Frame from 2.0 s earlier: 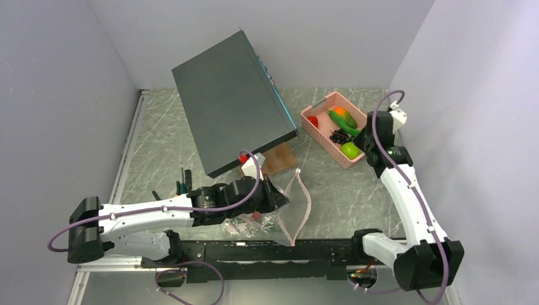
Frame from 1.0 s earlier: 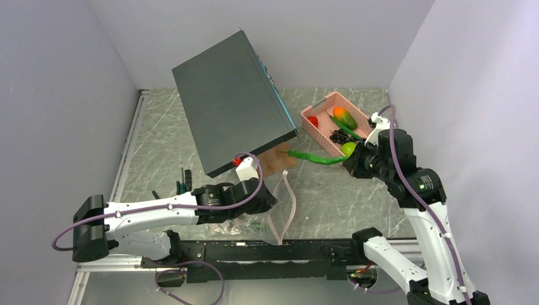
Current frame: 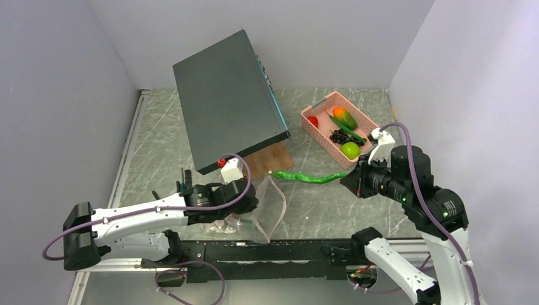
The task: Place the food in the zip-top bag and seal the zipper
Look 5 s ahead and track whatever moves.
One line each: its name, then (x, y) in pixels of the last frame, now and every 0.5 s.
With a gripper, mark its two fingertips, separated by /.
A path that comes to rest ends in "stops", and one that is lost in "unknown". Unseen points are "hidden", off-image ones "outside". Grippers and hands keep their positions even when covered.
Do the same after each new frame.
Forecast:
clear zip-top bag: (251, 211) (252, 211) (257, 206) (267, 198) (271, 196) (271, 201) (271, 205) stops
wavy green chili pepper: (309, 178) (311, 188) (302, 193) (285, 195) (274, 199) (270, 205) (267, 209) stops
robot's left gripper: (256, 199)/(256, 199) (259, 198)/(259, 198) (274, 197)/(274, 197) (295, 183)/(295, 183) (296, 181)/(296, 181) (286, 189)/(286, 189) (285, 195)/(285, 195) stops
robot's right gripper: (342, 179)/(343, 179) (347, 191)/(348, 191) (335, 193)/(336, 193) (317, 190)/(318, 190) (300, 188)/(313, 189) (313, 168)/(330, 168) (337, 139)/(353, 149) (358, 128)/(369, 147) (356, 126)/(361, 142) (354, 132)/(357, 144) (356, 129)/(358, 139)

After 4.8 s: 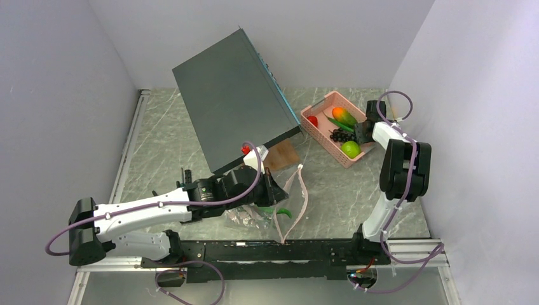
wavy green chili pepper: (266, 211) (267, 212) (267, 212) (267, 213) (267, 213) (268, 213) (268, 213) (269, 214) (269, 214) (272, 214) (280, 214)
slender green chili pepper: (345, 127) (345, 126) (345, 122) (343, 123) (340, 129) (340, 129) (342, 130) (347, 122) (350, 123) (354, 147) (352, 162)
robot's right gripper: (356, 132)/(358, 139) (356, 128)/(358, 136) (360, 123)/(360, 124) (353, 123)/(354, 125) (349, 121)/(357, 130) (357, 119)/(365, 129) (355, 128)/(358, 134) (365, 118)/(366, 120) (353, 103)/(355, 104) (374, 126)/(376, 126) (374, 141)/(376, 142)

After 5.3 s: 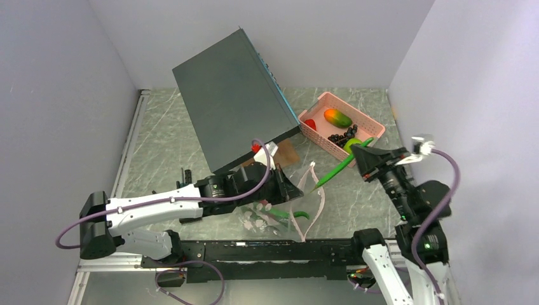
clear zip-top bag: (285, 206) (296, 203) (293, 204) (280, 210) (276, 211) stops
wavy green chili pepper: (285, 214) (297, 214) (295, 214) (280, 216) (276, 218) stops
slender green chili pepper: (343, 165) (314, 191) (291, 219) (274, 219) (271, 220) stops
red tomato: (310, 125) (310, 125) (310, 125) (310, 125) (310, 125) (310, 125) (312, 126) (313, 125) (322, 121) (313, 155) (317, 170)
robot's left gripper: (302, 193)/(302, 193) (311, 189)/(311, 189) (307, 192)/(307, 192) (297, 198)/(297, 198) (288, 202)/(288, 202) (286, 203)/(286, 203) (285, 204)/(285, 204) (285, 204)/(285, 204) (286, 204)/(286, 204) (292, 203)/(292, 203) (292, 205)/(292, 205)
robot's right gripper: (353, 143)/(355, 143) (330, 156)/(338, 152) (332, 144)/(344, 145) (324, 131)/(338, 138) (319, 115)/(331, 122) (306, 120)/(318, 126) (304, 124)/(315, 130) (309, 120)/(317, 124) (318, 110)/(328, 114) (308, 148)/(319, 151) (313, 167)/(323, 168)

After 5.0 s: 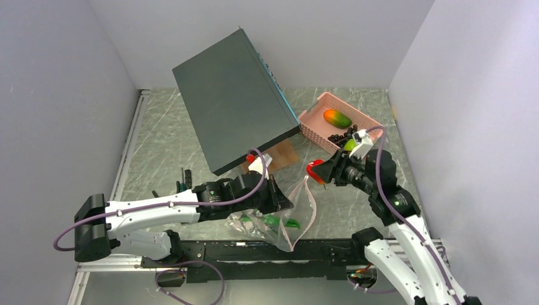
clear zip-top bag: (275, 214) (275, 214) (285, 208) (285, 207) (283, 208) (280, 209) (278, 210) stops
slender green chili pepper: (269, 222) (269, 222) (281, 221) (281, 221) (277, 223) (273, 223) (271, 223) stops
red tomato: (318, 170) (311, 176) (305, 183) (297, 190) (263, 199) (260, 199) (258, 199) stops
robot's left gripper: (292, 205)/(292, 205) (293, 203)/(293, 203) (299, 195)/(299, 195) (297, 194)/(297, 194) (296, 194)/(296, 194) (293, 196)/(293, 196) stops
robot's right gripper: (313, 168)/(323, 168) (310, 178)/(315, 172) (305, 186)/(308, 177) (305, 191)/(310, 176) (304, 185)/(313, 172) (317, 141)/(334, 144) (338, 118)/(359, 133) (342, 128)/(364, 137) (346, 135)/(367, 143) (345, 141)/(363, 147) (347, 138)/(362, 143)

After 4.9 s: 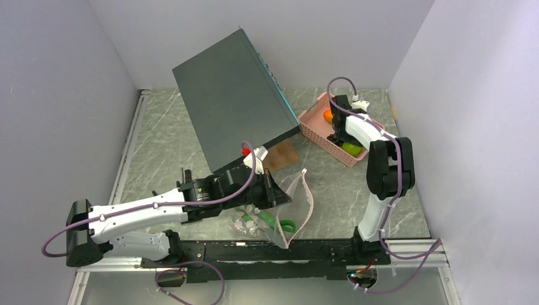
green apple: (353, 147) (354, 148) (354, 149) (354, 149) (354, 149) (354, 149) (352, 147) (350, 143) (345, 138) (334, 136) (328, 164)
robot's right gripper: (347, 140)/(362, 145) (351, 125)/(360, 129) (347, 140)/(365, 148) (345, 144)/(362, 151) (351, 134)/(355, 135) (348, 136)/(365, 144) (344, 142)/(361, 150) (345, 137)/(362, 144) (339, 134)/(356, 140) (328, 128)/(347, 134) (323, 159)/(337, 156)

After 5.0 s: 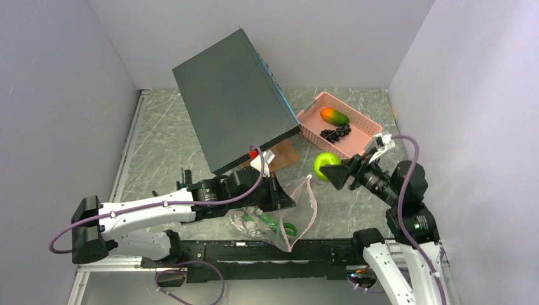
clear zip-top bag: (277, 214) (280, 212) (283, 211) (286, 210) (282, 214) (274, 222) (262, 231) (254, 222) (252, 219) (252, 222) (256, 214)
wavy green chili pepper: (274, 224) (277, 224) (283, 224) (285, 225) (280, 228) (271, 235) (262, 241) (250, 231) (248, 227) (246, 231) (250, 228)
slender green chili pepper: (271, 227) (275, 227) (279, 227) (282, 228) (277, 231) (268, 238) (259, 243) (246, 232) stops
red tomato: (258, 201) (260, 202) (262, 203) (264, 203) (265, 208) (268, 223) (280, 228) (267, 210) (264, 209) (266, 212) (281, 207)
green apple: (328, 166) (319, 188) (317, 196) (299, 204) (270, 208) (275, 216) (273, 231) (260, 218) (259, 217) (259, 220) (271, 214)
robot's left gripper: (294, 204)/(294, 204) (297, 200)/(297, 200) (299, 198)/(299, 198) (299, 197)/(299, 197) (293, 199)/(293, 199) (283, 209)/(283, 209) (264, 212)/(264, 212) (253, 201)/(253, 201) (249, 196)/(249, 196) (254, 197)/(254, 197) (249, 194)/(257, 203)
robot's right gripper: (322, 166)/(336, 161) (314, 194)/(323, 182) (312, 195)/(320, 184) (310, 195)/(320, 182) (313, 175)/(326, 165) (305, 169)/(310, 153) (289, 187)/(285, 166) (297, 203)/(290, 172) (287, 195)/(281, 171) (277, 201)/(273, 191) (275, 190)/(275, 189)

